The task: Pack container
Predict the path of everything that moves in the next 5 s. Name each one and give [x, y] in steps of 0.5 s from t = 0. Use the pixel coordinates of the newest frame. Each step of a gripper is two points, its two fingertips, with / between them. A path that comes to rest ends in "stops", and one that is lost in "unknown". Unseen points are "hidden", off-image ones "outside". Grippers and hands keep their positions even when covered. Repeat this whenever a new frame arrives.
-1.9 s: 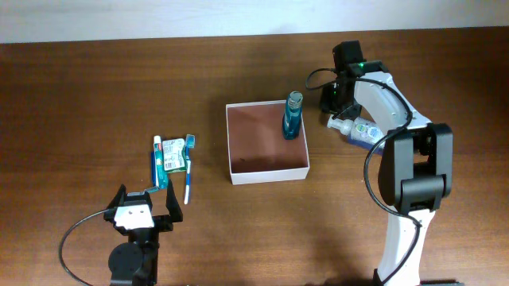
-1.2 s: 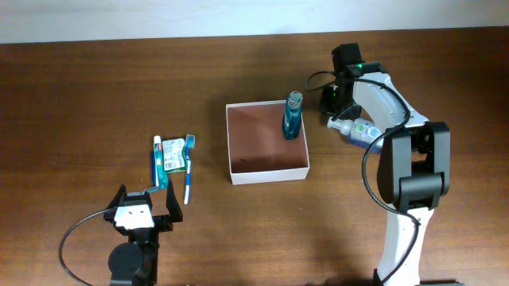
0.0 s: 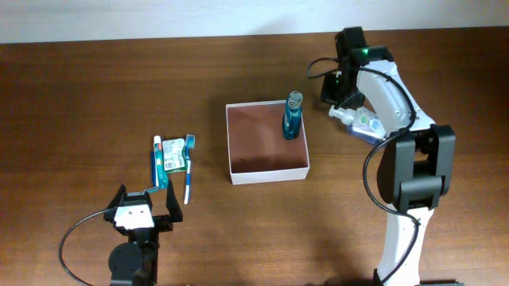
clear pump bottle with blue liquid: [360, 124] [357, 109] [358, 99] [357, 82] [375, 70] [365, 80] [360, 93] [362, 105] [360, 109] [360, 112] [367, 114]
robot's right gripper: [334, 102]/[334, 102] [328, 84]/[328, 84] [331, 72]/[332, 72] [346, 55]/[347, 55] [372, 43]/[373, 43] [365, 56]/[365, 56] [360, 70]/[360, 70] [366, 78]/[366, 78] [362, 86]/[362, 86] [362, 88]/[362, 88] [380, 88]/[379, 90]

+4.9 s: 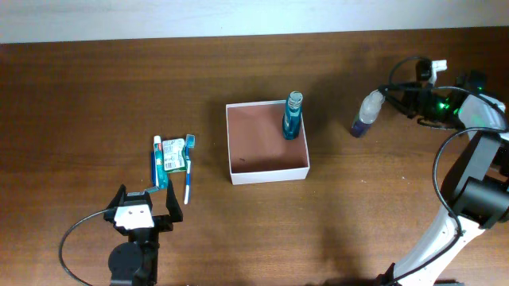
robot's right gripper: [380, 88]/[379, 89] [381, 86]/[378, 93] [415, 64]/[417, 77] [377, 62]/[412, 81] [387, 78]/[405, 89] [378, 87]/[395, 99] [365, 93]/[381, 104] [367, 96]/[378, 104] [368, 101]/[377, 107] [369, 103]/[377, 107] [372, 105]/[381, 108]

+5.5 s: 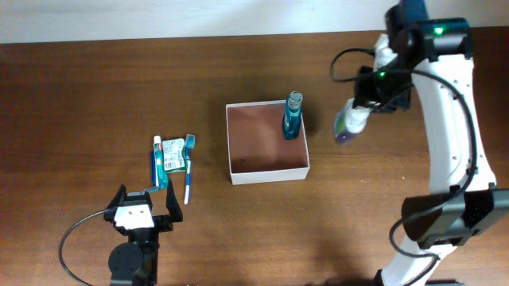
clear pump bottle with blue liquid: [352, 121] [325, 134] [303, 144] [298, 142] [293, 144] [295, 146] stops
robot's right gripper: [354, 106]/[364, 108] [321, 122]/[330, 122] [302, 131]/[312, 129] [297, 127]/[306, 125] [287, 130]/[296, 128] [289, 130]/[298, 128] [287, 129]/[295, 128] [285, 129]/[294, 129] [284, 133]/[292, 132] [284, 138]/[293, 137] [285, 137]/[293, 136]

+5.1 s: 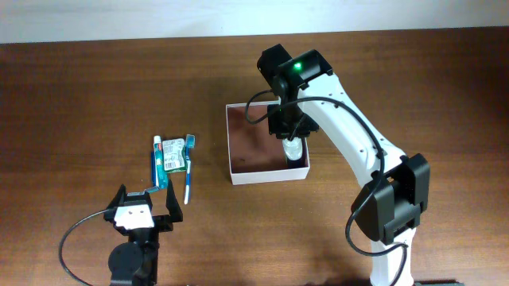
robot's left gripper: [125, 185]/[169, 181] [125, 185]/[169, 181] [125, 185]/[169, 181] [125, 185]/[169, 181] [125, 185]/[169, 181] [125, 185]/[169, 181] [120, 184]/[164, 178] [79, 178]/[133, 166] [107, 126]/[160, 133] [135, 100]/[183, 110] [110, 128]/[153, 119]
robot's right gripper: [284, 137]/[293, 136] [285, 136]/[296, 136] [282, 137]/[302, 135] [281, 125]/[312, 122] [361, 54]/[406, 66] [418, 52]/[461, 72] stops

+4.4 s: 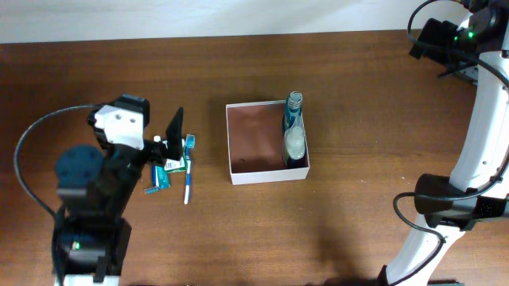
robot's left gripper: [128, 95]/[179, 108] [124, 119]/[166, 113] [103, 161]/[145, 148] [126, 161]/[136, 158] [132, 163]/[143, 160] [138, 162]/[148, 161] [141, 165]/[151, 164] [143, 165]/[154, 164] [147, 171]/[157, 170] [148, 175]/[158, 173] [148, 175]/[159, 174]

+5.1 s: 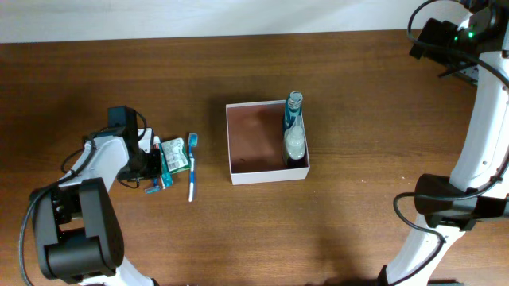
blue razor: [154, 174] [152, 173] [151, 173] [146, 159] [190, 126] [233, 113] [249, 131] [250, 137] [248, 142] [254, 149] [254, 149]
robot's left gripper: [148, 175]/[159, 173] [149, 172]/[157, 171] [152, 172]/[155, 171] [147, 155]/[149, 155] [189, 112]/[191, 112] [236, 102]/[238, 102] [249, 122]/[251, 122] [251, 131]/[253, 131] [249, 137]/[251, 137] [245, 137]/[254, 137] [248, 111]/[256, 111]

